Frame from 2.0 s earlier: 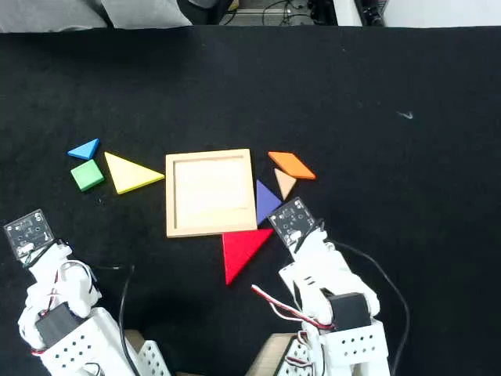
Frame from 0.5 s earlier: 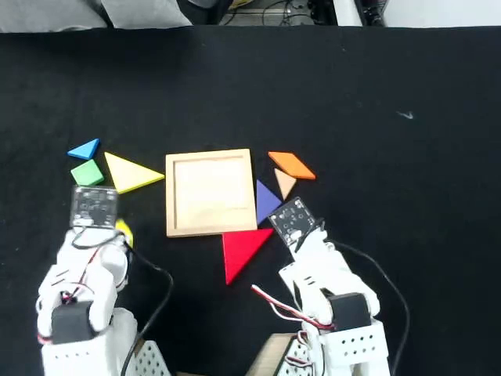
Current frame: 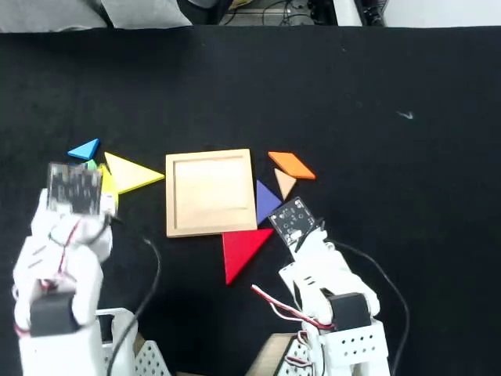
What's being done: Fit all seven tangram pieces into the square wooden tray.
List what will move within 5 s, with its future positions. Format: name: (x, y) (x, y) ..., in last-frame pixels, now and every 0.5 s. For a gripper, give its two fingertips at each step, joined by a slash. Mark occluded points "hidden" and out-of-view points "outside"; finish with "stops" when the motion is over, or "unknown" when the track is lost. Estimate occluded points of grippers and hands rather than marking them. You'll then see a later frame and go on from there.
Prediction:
large yellow triangle: (130, 173) (130, 173) (130, 174) (129, 183) (129, 201) (129, 201) (129, 201) (129, 201) (129, 199) (128, 195) (125, 183)
left gripper: (75, 172)/(103, 166) (95, 160)/(131, 161) (104, 164)/(126, 162) (106, 170)/(124, 172) (104, 191)/(123, 194) (110, 193)/(136, 206) (115, 194)/(149, 217) (114, 193)/(146, 215) (116, 192)/(144, 221) (120, 191)/(137, 209) (121, 180)/(133, 191)

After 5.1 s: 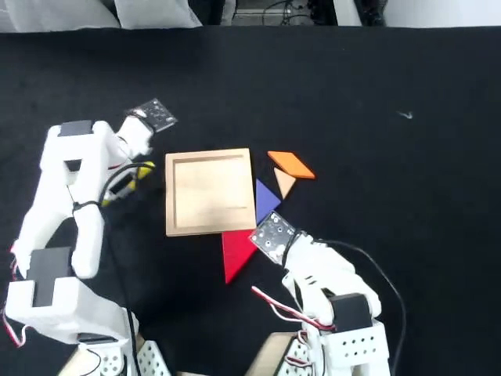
large yellow triangle: (124, 179) (156, 188) (182, 191) (180, 194) (177, 196) (182, 197) (199, 196) (196, 197) (184, 201) (178, 202) (177, 202)
square wooden tray: (210, 192) (210, 192) (210, 192) (210, 192) (209, 193) (209, 193) (209, 193) (208, 194) (204, 197) stops
left gripper: (121, 176)/(132, 187) (153, 184)/(166, 190) (177, 192)/(191, 193) (174, 194)/(189, 195) (170, 195)/(191, 194) (172, 193)/(205, 191) (190, 190)/(225, 186) (204, 191)/(227, 191) (193, 187)/(210, 192) (160, 193)/(177, 197) (114, 207)/(135, 204)

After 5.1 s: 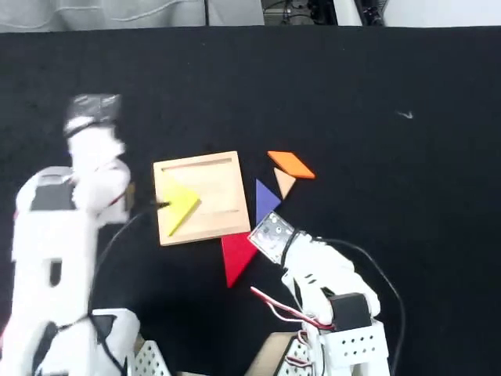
large red triangle: (240, 252) (240, 252) (240, 252) (245, 252) (256, 249) (266, 244) (276, 239) stops
left gripper: (104, 210)/(127, 206) (81, 255)/(101, 247) (57, 272)/(76, 264) (52, 280)/(72, 271) stops
right gripper: (291, 249)/(297, 243) (267, 249)/(274, 241) (223, 254)/(229, 245) (227, 259)/(234, 249) (245, 249)/(255, 238) (262, 244)/(273, 233) (279, 239)/(291, 227) (296, 232)/(308, 219) (267, 240)/(292, 226) (260, 244)/(288, 228) (259, 244)/(286, 227)

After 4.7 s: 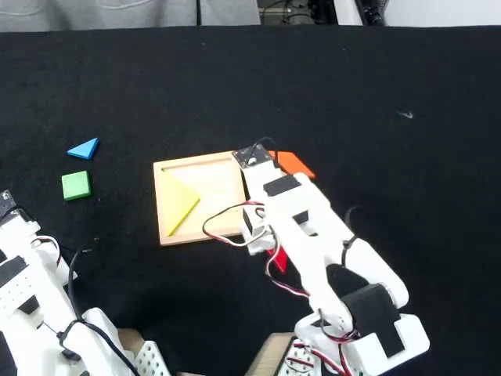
large red triangle: (276, 237) (275, 237) (276, 238) (278, 238) (281, 237) (282, 234) (294, 225) (303, 219) (301, 222) (288, 205) (239, 196)
right gripper: (260, 244)/(288, 228) (258, 244)/(285, 227) (262, 243)/(287, 228) (266, 241)/(289, 228) (271, 238)/(291, 228) (275, 236)/(292, 228) (287, 229)/(302, 222) (295, 224)/(309, 217) (293, 226)/(307, 219) (284, 211)/(294, 201) (240, 204)/(240, 191)

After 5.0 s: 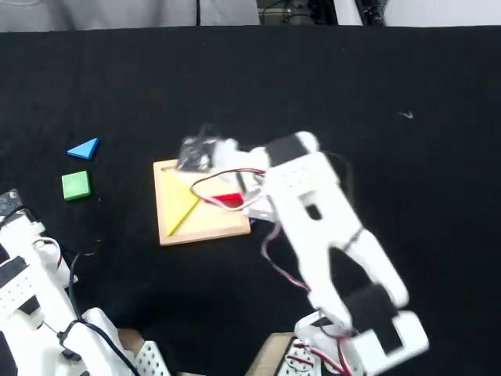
large red triangle: (239, 196) (214, 211) (207, 216) (200, 218) stops
right gripper: (240, 204)/(240, 191) (218, 217)/(214, 204) (212, 220)/(208, 207) (206, 221)/(202, 207) (201, 218)/(200, 204) (202, 211)/(201, 197) (211, 202)/(211, 188) (245, 188)/(250, 174) (280, 173)/(289, 160) (308, 187)/(322, 178) (307, 191)/(323, 182)

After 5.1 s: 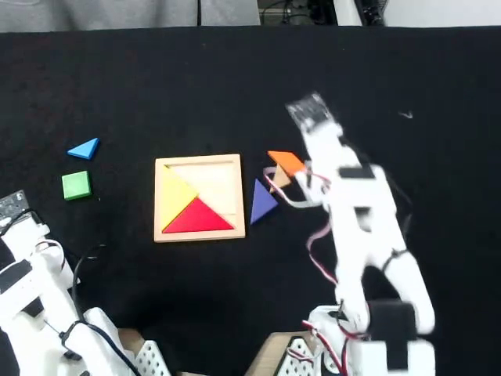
orange parallelogram: (291, 164) (291, 164) (291, 164) (293, 167) (289, 167) (280, 166) (272, 165) (225, 183) (215, 200) (219, 201) (227, 205)
right gripper: (306, 190)/(323, 180) (279, 160)/(301, 151) (277, 168)/(301, 156) (281, 170)/(301, 159) (278, 167)/(296, 159) (269, 163)/(287, 156) (260, 159)/(278, 154) (213, 178)/(233, 174) (204, 192)/(224, 191) (207, 193)/(228, 193) (212, 197)/(233, 195)

